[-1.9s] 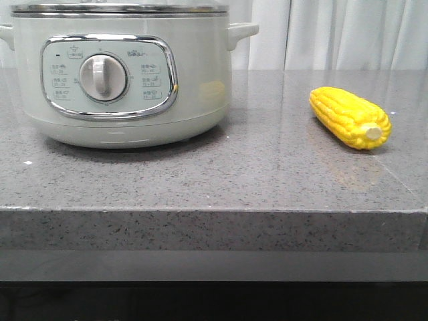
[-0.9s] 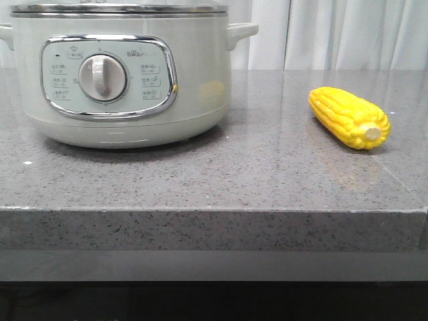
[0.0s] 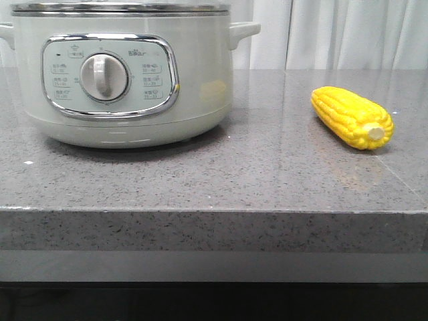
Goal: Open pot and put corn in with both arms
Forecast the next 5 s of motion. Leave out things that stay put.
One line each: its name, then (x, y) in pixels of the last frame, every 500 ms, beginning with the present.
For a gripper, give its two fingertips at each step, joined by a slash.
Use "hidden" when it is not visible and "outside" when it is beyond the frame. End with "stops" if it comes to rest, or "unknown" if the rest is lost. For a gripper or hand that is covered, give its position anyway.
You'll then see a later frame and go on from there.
robot's right gripper: outside outside outside outside outside outside outside outside outside outside (374, 41)/(423, 51)

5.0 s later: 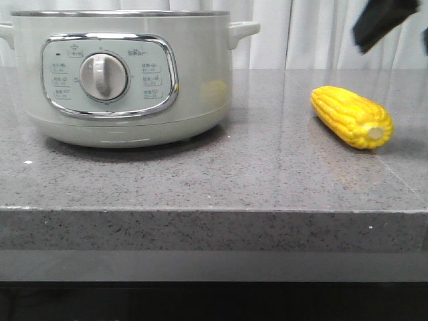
robot's right gripper: (372, 42)/(422, 52) (328, 103)/(372, 110) (334, 92)/(361, 96) outside (139, 16)/(168, 23) (135, 14)/(171, 22) outside outside outside outside outside

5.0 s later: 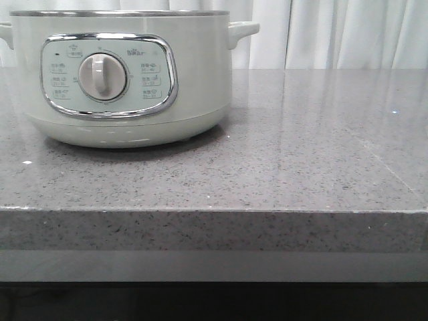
glass pot lid with steel rim: hidden (127, 2) (118, 5) stops

